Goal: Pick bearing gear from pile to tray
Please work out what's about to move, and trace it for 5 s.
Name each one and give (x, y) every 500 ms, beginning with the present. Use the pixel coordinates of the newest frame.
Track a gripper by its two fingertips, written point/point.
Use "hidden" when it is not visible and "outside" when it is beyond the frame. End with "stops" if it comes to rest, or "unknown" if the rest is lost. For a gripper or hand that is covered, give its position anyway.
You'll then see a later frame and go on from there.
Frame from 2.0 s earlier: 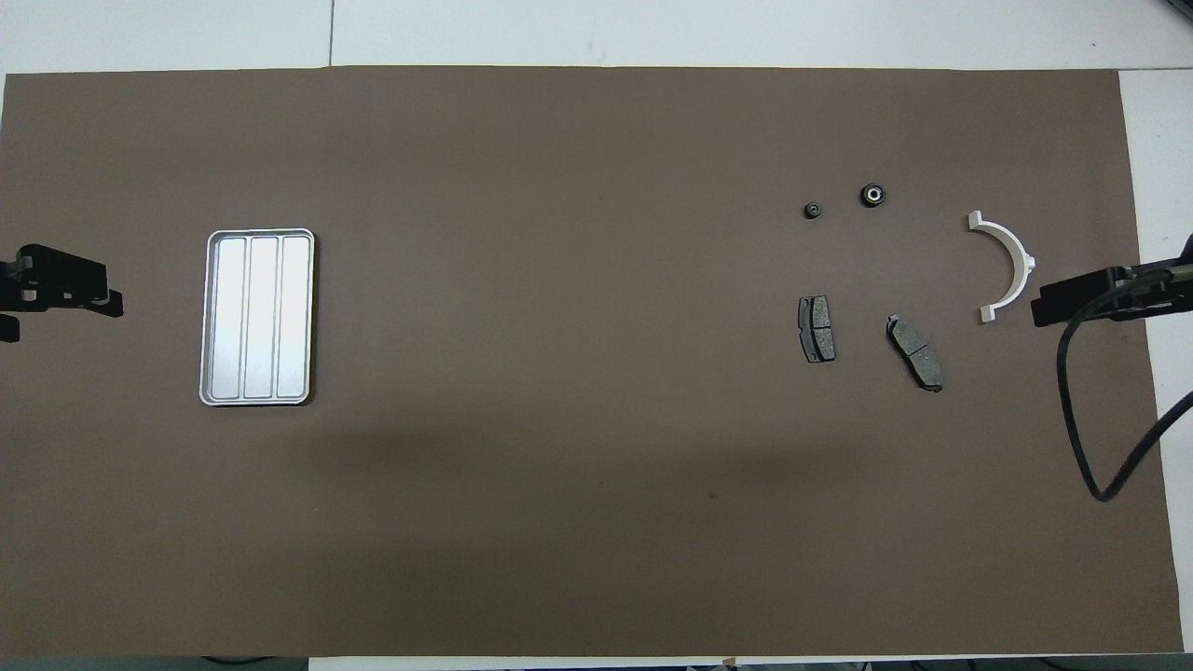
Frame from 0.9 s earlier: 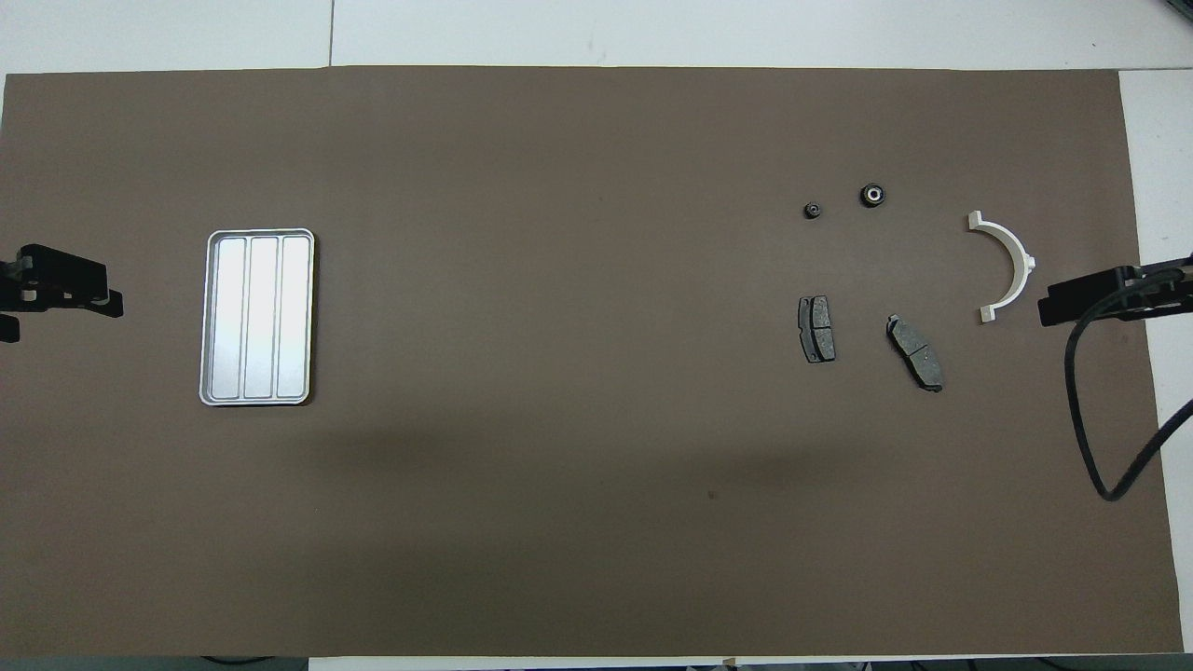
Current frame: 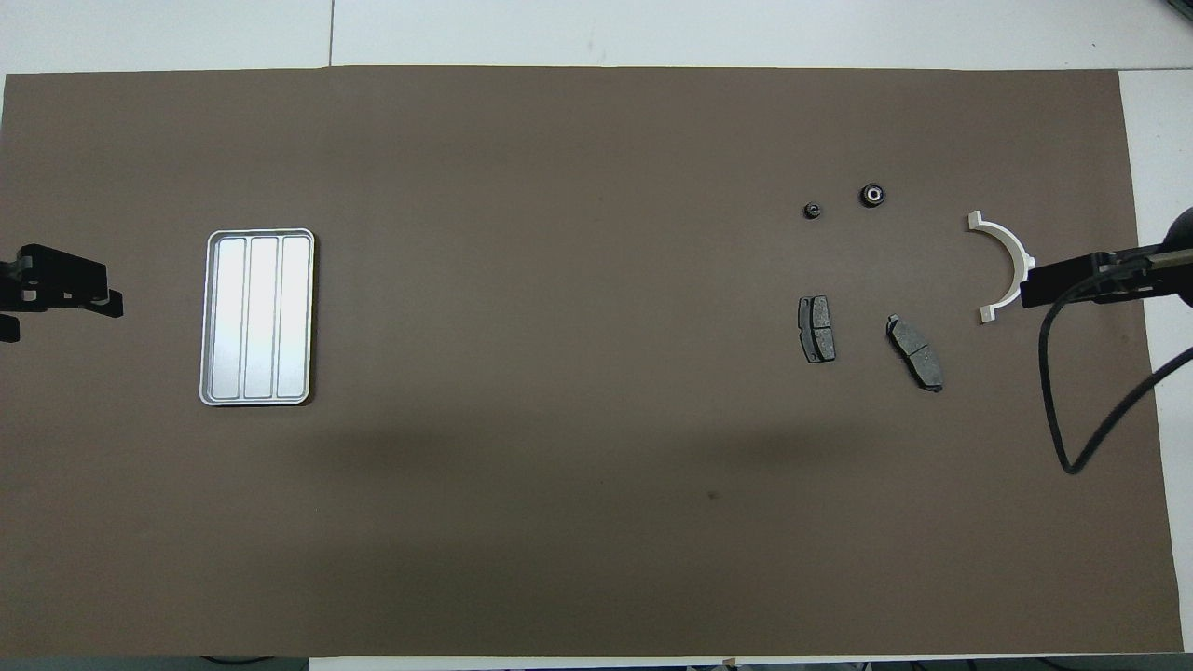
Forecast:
robot's right gripper: (1131, 283)/(1027, 292) (990, 258)/(908, 263) (898, 243)/(827, 240) (864, 222)/(799, 219) (848, 209)/(785, 206) (846, 208)/(792, 204) (842, 212)/(795, 208) (836, 210)/(814, 208) (834, 210)/(818, 208) (857, 207)/(839, 206) (788, 243)/(765, 239)

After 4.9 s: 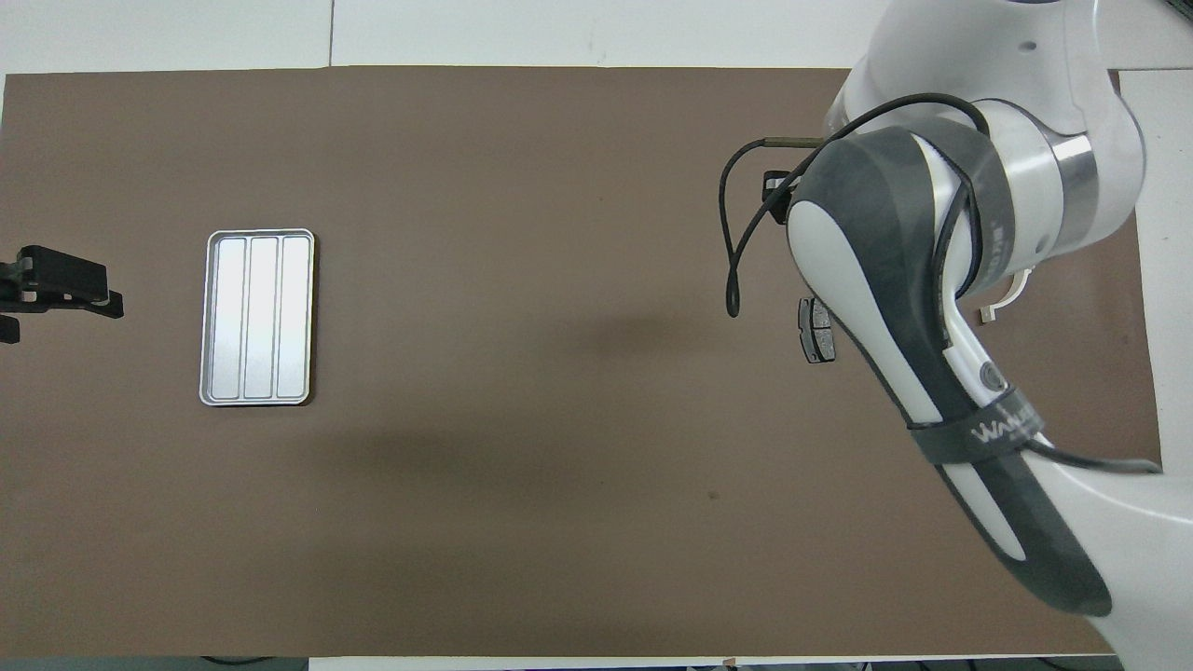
robot's left gripper: (109, 304)/(10, 328) (109, 304)/(10, 328) (109, 304)/(10, 328) (109, 304)/(10, 328) (109, 304)/(10, 328) (109, 304)/(10, 328) (109, 304)/(10, 328) (117, 306)/(19, 327) (316, 295)/(227, 310) (483, 290)/(412, 309) (550, 316)/(491, 338)
robot's right gripper: (823, 231)/(800, 229) (605, 293)/(585, 283) (534, 334)/(519, 324) (530, 327)/(516, 318) (545, 333)/(519, 317) (692, 233)/(620, 208) (955, 155)/(874, 164) (973, 175)/(901, 179) (927, 185)/(861, 185) (903, 187)/(840, 187) (899, 197)/(837, 197)

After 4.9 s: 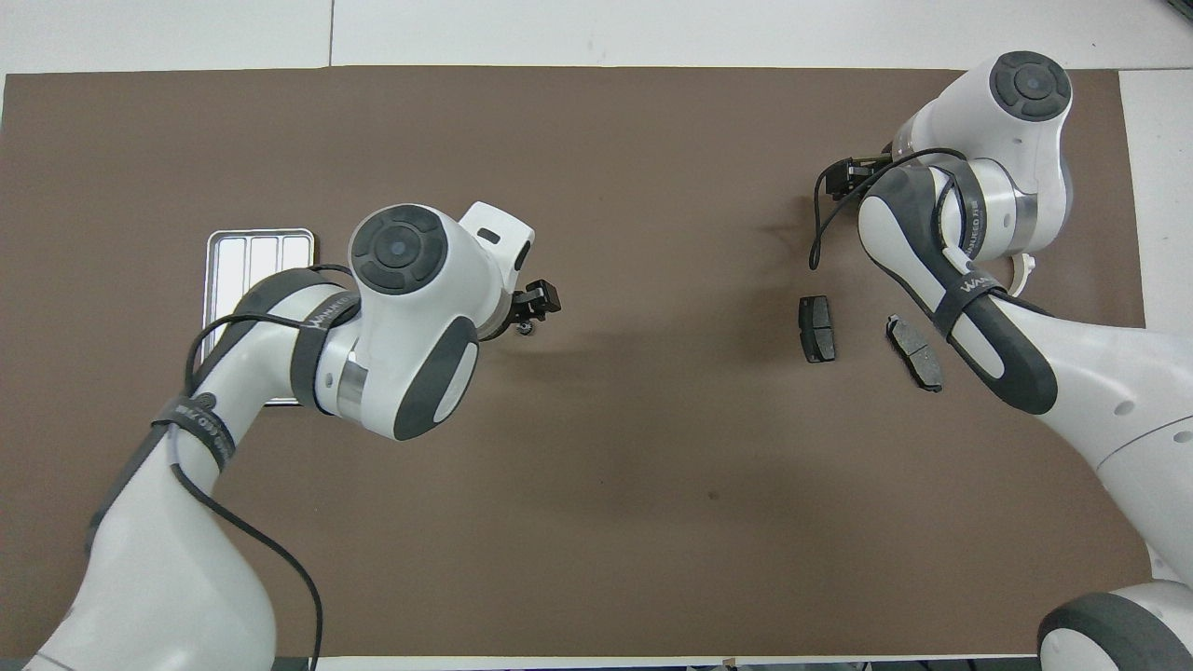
robot's left gripper: (551, 318)/(489, 339) (545, 314)/(502, 332) (543, 315)/(506, 331) (537, 314)/(507, 327) (538, 313)/(507, 326) (538, 316)/(508, 329) (521, 324)/(507, 331) (369, 293)/(352, 299) (270, 328)/(253, 331) (262, 354)/(246, 355) (265, 361)/(249, 362)
robot's right gripper: (898, 196)/(836, 196) (900, 196)/(840, 196) (893, 193)/(854, 192) (887, 191)/(863, 191) (889, 194)/(865, 194) (928, 192)/(900, 193) (952, 193)/(922, 194) (907, 210)/(876, 209) (699, 270)/(671, 259) (568, 334)/(545, 320) (541, 334)/(520, 321)

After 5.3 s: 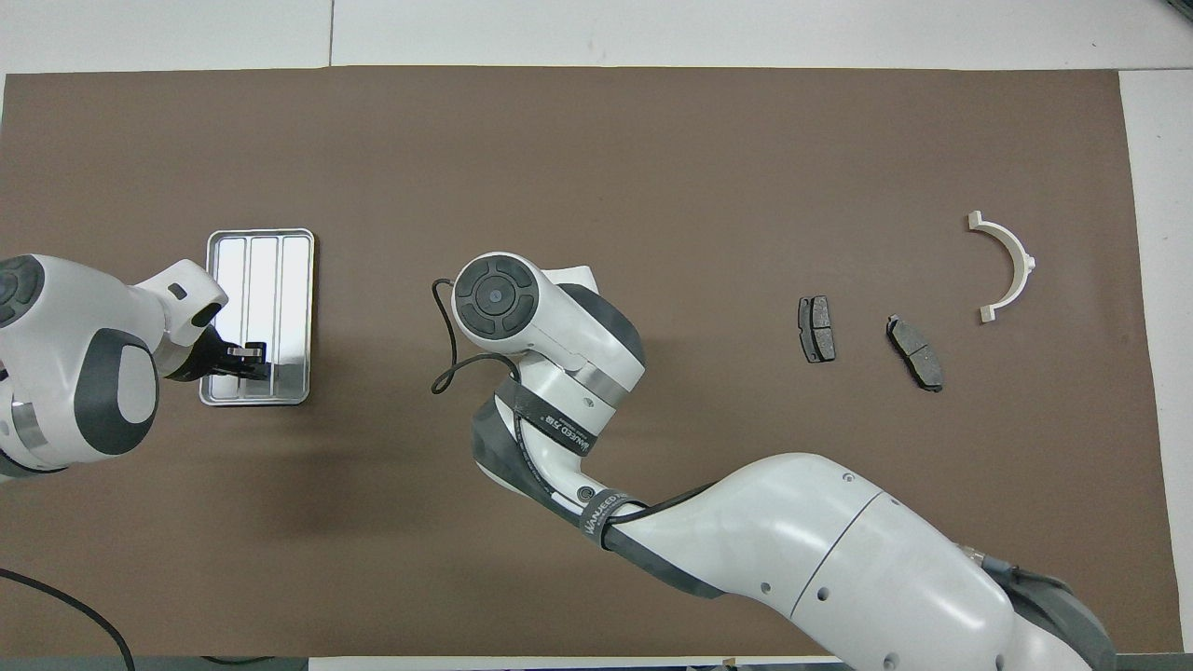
larger black bearing gear: hidden hidden (535, 332) (535, 332) (535, 332) hidden hidden hidden hidden (241, 276) (261, 299)
robot's left gripper: (259, 365)/(243, 366) (274, 360)/(224, 365) (304, 309)/(238, 326) (486, 298)/(425, 326) (556, 308)/(499, 337) (553, 321)/(505, 341) (549, 319)/(509, 337) (536, 323)/(515, 333) (409, 285)/(385, 295) (239, 273)/(215, 280) (265, 295)/(242, 303)
robot's right gripper: (544, 331)/(523, 319) (550, 333)/(524, 319) (611, 289)/(554, 256) (737, 205)/(668, 185) (848, 171)/(775, 171) (893, 157)/(816, 165) (978, 153)/(896, 166) (1071, 199)/(973, 212) (1130, 262)/(1022, 273) (1120, 280)/(1016, 290) (1111, 282)/(1010, 292)

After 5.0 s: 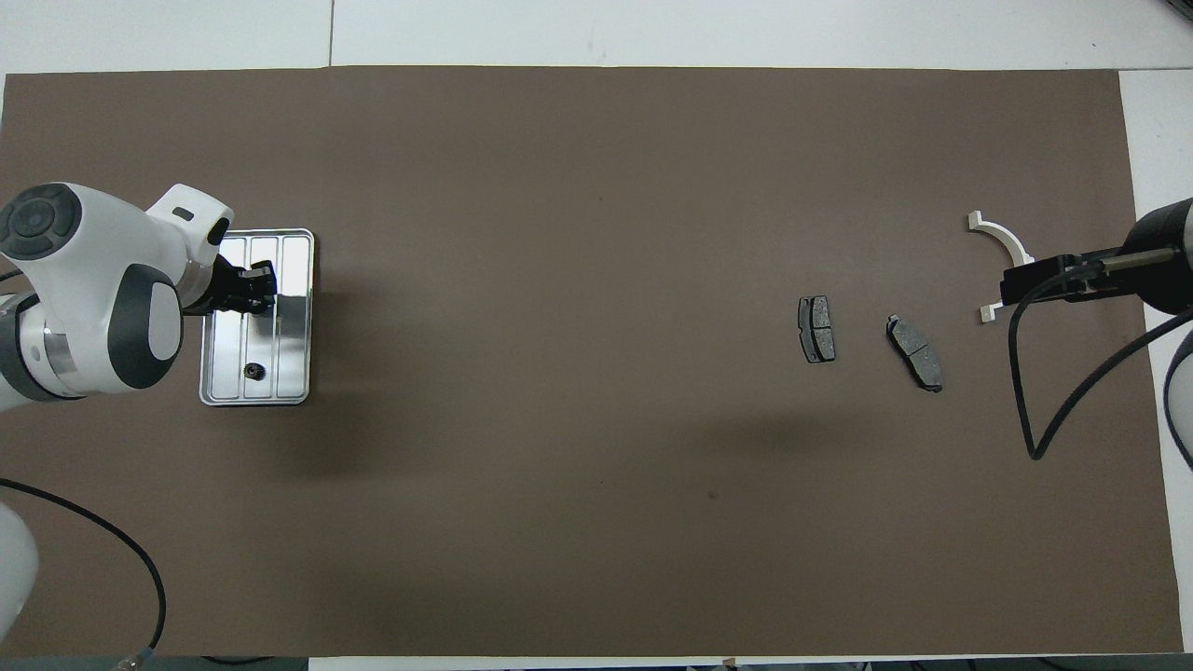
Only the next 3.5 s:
robot's left gripper: (264, 293)/(241, 300) (265, 302)/(242, 309) (260, 283)/(194, 305) (149, 298)/(63, 325) (122, 309)/(30, 338) (112, 309)/(17, 336) (108, 309)/(12, 335) (101, 314)/(3, 339)

